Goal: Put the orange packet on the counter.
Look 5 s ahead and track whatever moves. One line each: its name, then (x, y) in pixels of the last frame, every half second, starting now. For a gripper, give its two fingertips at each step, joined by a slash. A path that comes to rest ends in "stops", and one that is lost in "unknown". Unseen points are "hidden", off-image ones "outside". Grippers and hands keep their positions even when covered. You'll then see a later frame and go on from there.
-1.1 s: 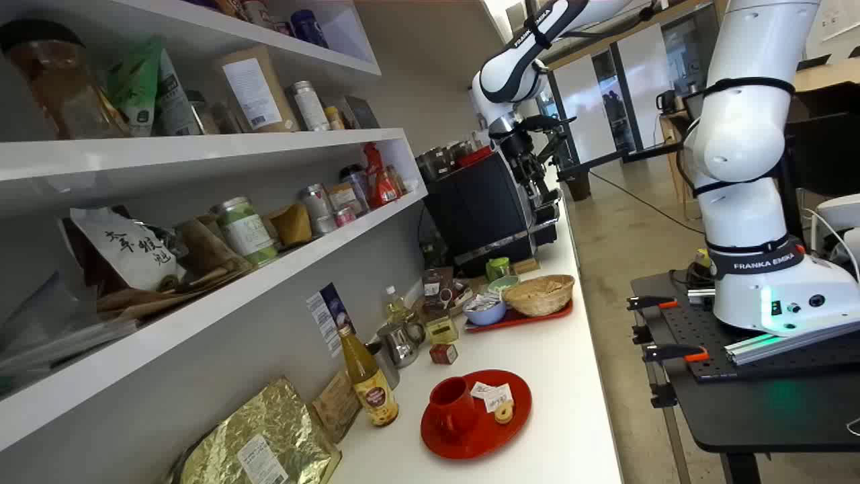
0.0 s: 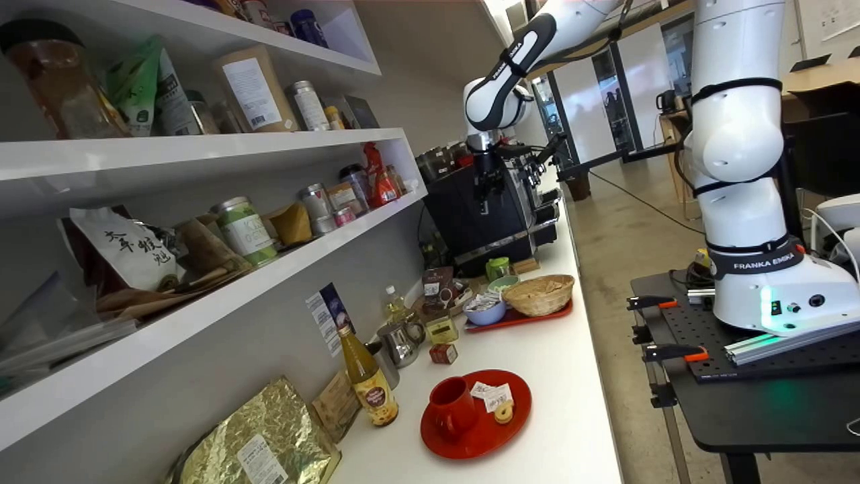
orange packet: (380, 177) (380, 177) (380, 177) (380, 177) (380, 177) (383, 176) (385, 175) (398, 189) (420, 212) (425, 265) (412, 351)
gripper: (500, 208)/(487, 215) (445, 189)/(430, 197) (412, 178)/(396, 184) (397, 164)/(380, 170) (392, 174)/(375, 180) (380, 186)/(372, 188) (382, 186)/(381, 186) (402, 177)/(401, 177) (431, 202)/(430, 202) (460, 266)/(460, 266) (476, 367)/(476, 368)

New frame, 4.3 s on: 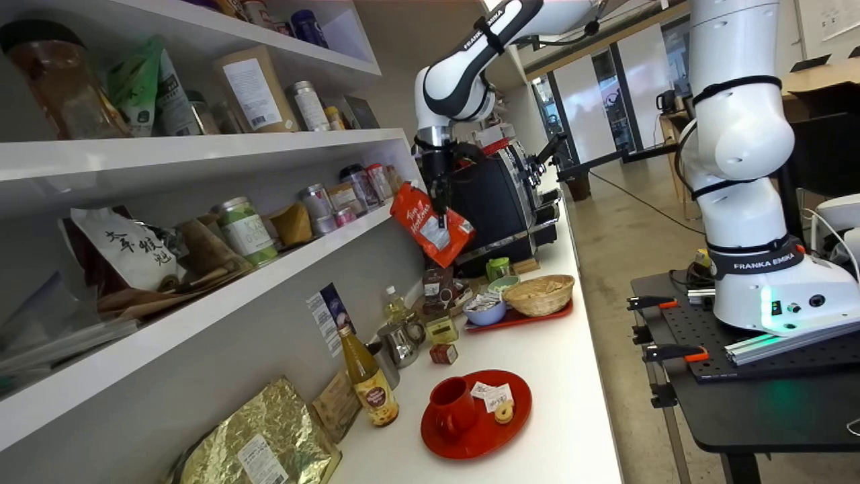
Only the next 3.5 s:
orange packet: (431, 225) (418, 311) (404, 397) (384, 469) (346, 480) stops
gripper: (444, 232)/(444, 232) (471, 313)/(471, 313) (468, 433)/(468, 434) outside outside outside outside (465, 390)/(471, 417)

